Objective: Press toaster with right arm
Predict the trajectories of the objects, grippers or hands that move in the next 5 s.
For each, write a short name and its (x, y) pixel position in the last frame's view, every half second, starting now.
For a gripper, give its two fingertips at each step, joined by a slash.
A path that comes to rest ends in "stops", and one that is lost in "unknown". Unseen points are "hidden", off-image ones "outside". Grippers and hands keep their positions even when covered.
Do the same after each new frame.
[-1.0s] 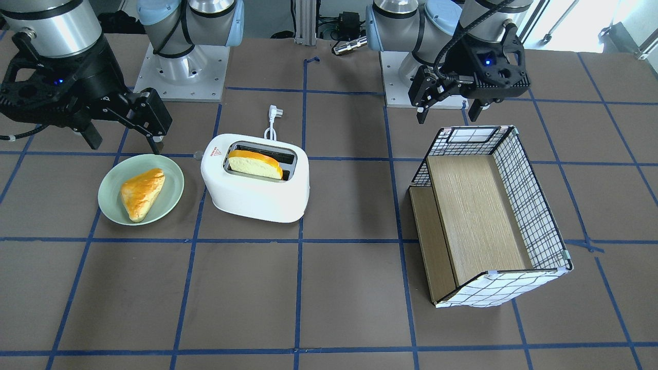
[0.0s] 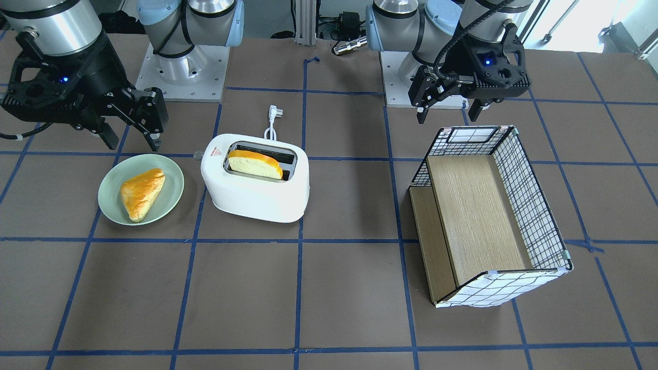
robot's right gripper: (162, 145)/(113, 143) (166, 135)/(165, 136) (170, 130)/(169, 130) (165, 126)/(165, 126) (172, 130)/(172, 130) (190, 141)/(190, 141) (195, 149)/(195, 149) (197, 155)/(197, 155) stops

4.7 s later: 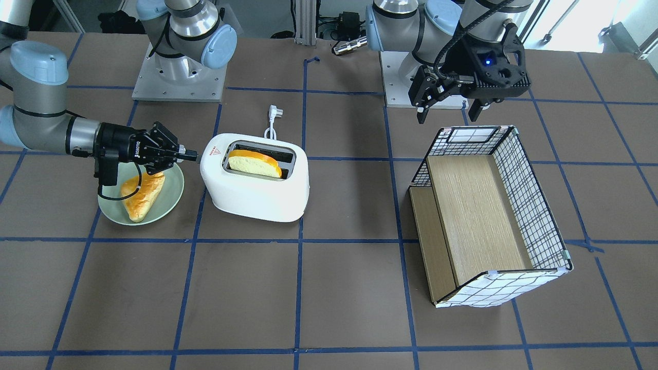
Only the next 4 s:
robot's right gripper: (198, 157)/(198, 157) (201, 156)/(201, 156) (202, 158)/(202, 158) (203, 158)/(203, 158) (184, 159)/(184, 159) (144, 142)/(143, 142) (136, 123)/(136, 123) (154, 140)/(141, 138) (161, 172)/(112, 165)

